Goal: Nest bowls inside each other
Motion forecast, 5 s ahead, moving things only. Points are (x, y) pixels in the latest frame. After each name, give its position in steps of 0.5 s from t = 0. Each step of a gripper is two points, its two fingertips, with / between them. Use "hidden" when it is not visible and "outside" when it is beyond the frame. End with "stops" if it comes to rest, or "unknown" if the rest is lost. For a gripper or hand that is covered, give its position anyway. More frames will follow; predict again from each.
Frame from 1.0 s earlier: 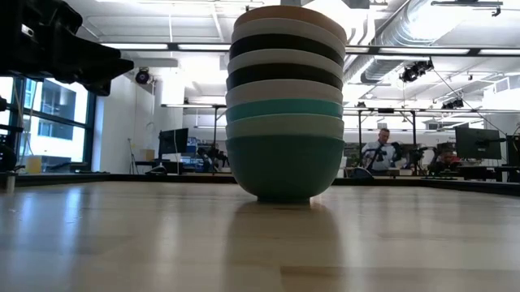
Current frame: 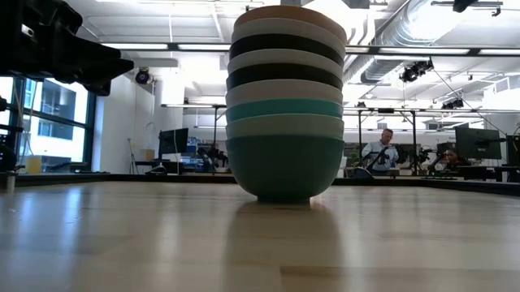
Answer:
robot's right gripper: outside outside outside (417, 8)/(408, 20) (414, 25)/(405, 38) (413, 49)/(404, 60) (424, 57)/(412, 68) stops

